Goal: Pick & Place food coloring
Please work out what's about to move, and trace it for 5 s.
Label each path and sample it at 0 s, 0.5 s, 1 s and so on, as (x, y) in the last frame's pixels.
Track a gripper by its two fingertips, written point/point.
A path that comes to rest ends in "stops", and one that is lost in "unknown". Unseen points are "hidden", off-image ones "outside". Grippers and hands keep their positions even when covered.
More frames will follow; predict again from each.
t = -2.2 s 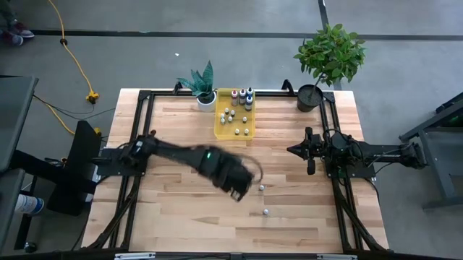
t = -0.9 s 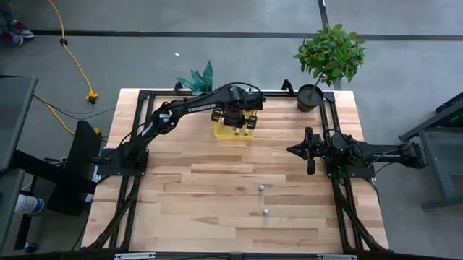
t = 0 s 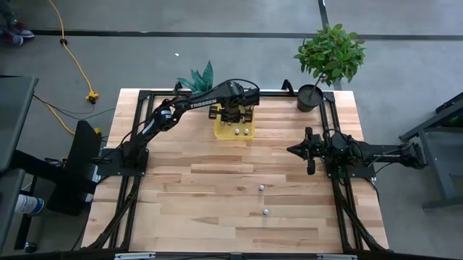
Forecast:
robot's left gripper: (228, 121)/(230, 121) (233, 123)/(234, 123) (237, 124)/(238, 124) (236, 123)/(241, 124) (235, 116)/(243, 118) (240, 124)/(245, 130) (238, 151)/(241, 160) (254, 174)/(254, 183) (257, 180)/(255, 188) (261, 182)/(259, 190) (261, 181)/(260, 189)

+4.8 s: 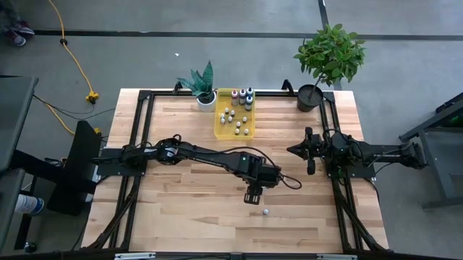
robot's left gripper: (261, 181)/(260, 189) (263, 183)/(262, 191) (264, 181)/(262, 189) (263, 182)/(261, 190) (263, 185)/(262, 189) (262, 186)/(262, 187) (264, 185)/(264, 186) (252, 165)/(253, 166) (237, 137)/(238, 138) (233, 114)/(234, 115) (240, 109)/(241, 110)

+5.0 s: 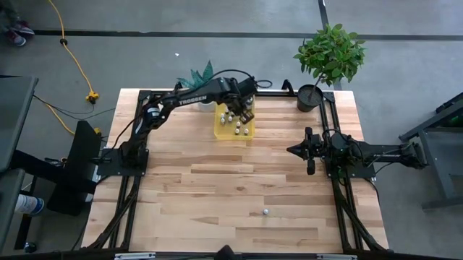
robot's left gripper: (240, 109)/(241, 110) (239, 111)/(240, 111) (238, 108)/(239, 109) (238, 111)/(238, 112) (239, 110)/(240, 111) (239, 109)/(242, 112) (242, 106)/(245, 109) (252, 104)/(257, 113) (261, 111)/(264, 123) (266, 142)/(266, 155) (266, 172)/(262, 185)

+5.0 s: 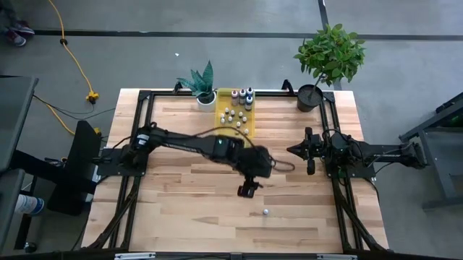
robot's left gripper: (266, 172)/(262, 185) (267, 195)/(264, 207) (266, 204)/(263, 216) (269, 203)/(266, 216) (270, 204)/(267, 216) (269, 206)/(266, 217) (268, 208)/(267, 215) (269, 211)/(268, 213) (274, 197)/(274, 199) (261, 176)/(262, 177) (238, 137)/(240, 137)

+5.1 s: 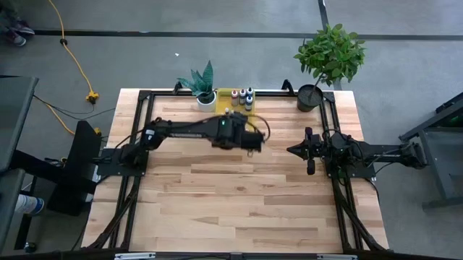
robot's left gripper: (235, 130)/(237, 131) (225, 117)/(227, 118) (225, 121)/(226, 122) (228, 122)/(230, 123) (230, 122)/(231, 123) (230, 122)/(232, 123) (231, 123)/(234, 124) (230, 122)/(236, 125) (237, 110)/(243, 114) (250, 110)/(255, 117) (259, 142)/(260, 145)

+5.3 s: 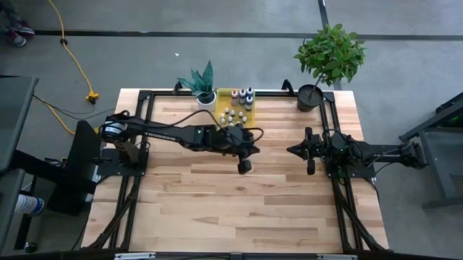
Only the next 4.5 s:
robot's left gripper: (259, 150)/(259, 151) (229, 152)/(229, 152) (200, 153)/(200, 153) (188, 156)/(188, 156) (183, 158)/(183, 158) (182, 159)/(182, 159) (184, 156)/(184, 156) (185, 149)/(185, 149) stops

